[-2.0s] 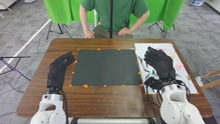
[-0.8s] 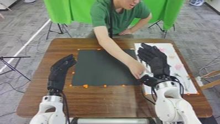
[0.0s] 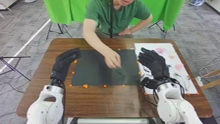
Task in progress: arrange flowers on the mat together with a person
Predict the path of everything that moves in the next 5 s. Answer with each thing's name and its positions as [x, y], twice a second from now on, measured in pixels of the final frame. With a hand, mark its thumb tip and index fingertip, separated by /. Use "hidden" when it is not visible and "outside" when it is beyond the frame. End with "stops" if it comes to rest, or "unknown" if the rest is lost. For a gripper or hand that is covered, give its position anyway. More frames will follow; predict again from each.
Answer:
green leafy sprig: [120, 73] [96, 66] [87, 76] stops
branching sprig with yellow buds: [180, 82] [180, 82] [180, 82] [180, 82] [180, 82] [180, 82] [180, 82] [180, 82] [180, 83] [163, 67] [124, 61]
left robot hand: [70, 57]/[80, 54] [82, 61]/[89, 58] [80, 63]/[87, 60] [79, 63]/[86, 61] [78, 64]/[85, 61] [77, 64]/[84, 62] [77, 65]/[84, 63] [76, 65]/[84, 64] [76, 65]/[84, 64] [72, 66]/[80, 66] [65, 68]/[72, 68]
right robot hand: [152, 51]/[142, 49] [148, 58]/[139, 53] [151, 57]/[141, 52] [152, 55]/[145, 50] [156, 58]/[153, 52] [166, 66]/[168, 60] [175, 75]/[182, 69] [179, 80]/[187, 74] [179, 82]/[186, 77] [161, 64]/[166, 62] [124, 61]/[130, 59]
human hand on the left: [119, 65]/[120, 68] [98, 60]/[97, 62] [91, 74]/[87, 76] [99, 44]/[98, 47] [103, 26]/[104, 30] stops
human hand on the right: [124, 30]/[119, 34] [123, 30]/[118, 34] [123, 30]/[118, 34] [123, 29]/[119, 33] [123, 28]/[119, 33] [123, 28]/[119, 33] [123, 29]/[119, 33] [123, 29]/[119, 33] [123, 29]/[119, 33] [123, 29]/[118, 34] [114, 25]/[112, 30]

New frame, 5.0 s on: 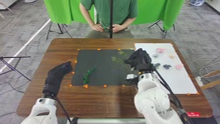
branching sprig with yellow buds: [124, 61] [113, 69] [104, 75] [102, 76] stops
right robot hand: [124, 61]/[130, 59] [112, 68]/[118, 65] [103, 74]/[108, 70] [101, 74]/[106, 71] [105, 69]/[112, 65] [112, 64]/[120, 59] [110, 68]/[119, 63] [108, 72]/[117, 67] [130, 61]/[130, 54] [171, 58]/[158, 49] [172, 60]/[158, 51]
human hand on the left: [101, 26]/[103, 30] [101, 26]/[103, 30] [101, 26]/[103, 30] [101, 26]/[103, 30] [101, 26]/[103, 30] [101, 26]/[103, 30] [102, 26]/[103, 30] [102, 26]/[104, 31] [99, 26]/[100, 31] [99, 32]/[97, 38] [143, 58]/[142, 64]
human hand on the right: [114, 25]/[112, 30] [120, 27]/[117, 32] [124, 28]/[121, 33] stops

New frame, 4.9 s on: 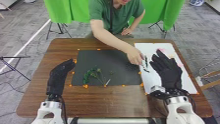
dark green forked stem: [144, 64] [140, 63] [123, 73] [122, 74] stops
left robot hand: [65, 67]/[75, 64] [65, 67]/[75, 64] [65, 68]/[75, 65] [65, 68]/[76, 65] [65, 68]/[76, 65] [65, 68]/[76, 65] [65, 68]/[76, 65] [65, 68]/[76, 65] [65, 68]/[75, 65] [60, 68]/[70, 65] [50, 69]/[62, 67]
right robot hand: [172, 59]/[158, 50] [173, 61]/[159, 53] [173, 61]/[160, 53] [172, 61]/[159, 54] [166, 62]/[156, 53] [153, 62]/[152, 56] [150, 64]/[153, 59] [154, 68]/[158, 61] [155, 68]/[157, 63] [150, 62]/[151, 57] [131, 55]/[131, 50]
human hand on the left: [143, 58]/[142, 64] [139, 61]/[139, 64] [118, 58]/[117, 61] [101, 27]/[100, 30] [102, 25]/[103, 29] [101, 26]/[102, 31] stops

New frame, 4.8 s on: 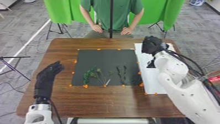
left robot hand: [52, 69]/[64, 66] [47, 70]/[59, 67] [42, 72]/[54, 68] [41, 72]/[53, 69] [42, 72]/[54, 68] [43, 71]/[55, 68] [43, 71]/[55, 68] [44, 71]/[56, 68] [51, 69]/[62, 66] [59, 64]/[70, 60] [57, 60]/[69, 55]
right robot hand: [143, 52]/[143, 48] [114, 59]/[113, 54] [84, 67]/[82, 61] [74, 71]/[71, 65] [76, 72]/[73, 66] [75, 68]/[72, 60] [96, 57]/[92, 50] [149, 49]/[143, 41] [180, 56]/[170, 45] [176, 57]/[166, 47] [174, 57]/[162, 48]
human hand on the left: [101, 26]/[102, 32] [101, 26]/[102, 32] [101, 26]/[102, 32] [101, 26]/[102, 32] [101, 26]/[102, 32] [101, 26]/[102, 32] [102, 26]/[103, 31] [98, 25]/[99, 31] [116, 39]/[115, 45] [159, 62]/[157, 67] [146, 58]/[145, 62]

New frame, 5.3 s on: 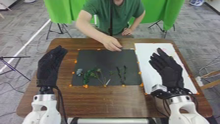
dark blue flower: [121, 49] [92, 61] [90, 64] stops
small pale pink flower: hidden [179, 67] [179, 67] [179, 67] [179, 67] [179, 67] [180, 67] [164, 59] [119, 50] [92, 67] [95, 70]
left robot hand: [54, 57]/[67, 51] [49, 59]/[62, 54] [49, 63]/[62, 58] [48, 65]/[61, 61] [47, 67]/[59, 63] [47, 67]/[60, 64] [47, 68]/[60, 64] [46, 69]/[59, 66] [45, 70]/[58, 67] [46, 70]/[58, 68] [47, 69]/[59, 66]
right robot hand: [171, 58]/[159, 49] [168, 59]/[158, 50] [166, 60]/[158, 48] [173, 59]/[171, 50] [182, 58]/[186, 52] [179, 64]/[183, 57] [179, 67]/[180, 62] [163, 59]/[163, 54] [118, 50]/[117, 44] [91, 67]/[87, 62] [93, 70]/[89, 65]
human hand on the left: [121, 47]/[120, 50] [92, 59]/[91, 63] [97, 30]/[96, 34] [100, 25]/[100, 30] [102, 26]/[103, 31] stops

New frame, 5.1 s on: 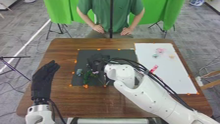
light blue flower: [155, 56] [155, 56] [155, 56] [155, 56] [155, 56] [155, 56] [152, 55] [135, 59] [110, 69] [108, 71] [108, 72]
left robot hand: [47, 69]/[59, 65] [47, 68]/[60, 65] [47, 68]/[60, 65] [47, 68]/[60, 64] [42, 70]/[54, 66] [38, 72]/[50, 67] [39, 71]/[51, 67] [42, 70]/[53, 66] [42, 69]/[54, 65] stops
right robot hand: [94, 71]/[89, 65] [93, 71]/[90, 65] [94, 71]/[90, 63] [96, 57]/[94, 51] [144, 45]/[139, 36] [179, 47]/[171, 36] [182, 60]/[173, 50] [187, 59]/[177, 49] [190, 57]/[179, 45] stops
human hand on the left: [102, 27]/[104, 32] [102, 27]/[104, 32] [102, 27]/[104, 32] [102, 27]/[104, 32] [94, 26]/[95, 32] [113, 37]/[112, 42] [149, 52]/[148, 55] [137, 56]/[135, 59] [110, 61]/[107, 63] [98, 32]/[96, 36] [99, 28]/[100, 32]

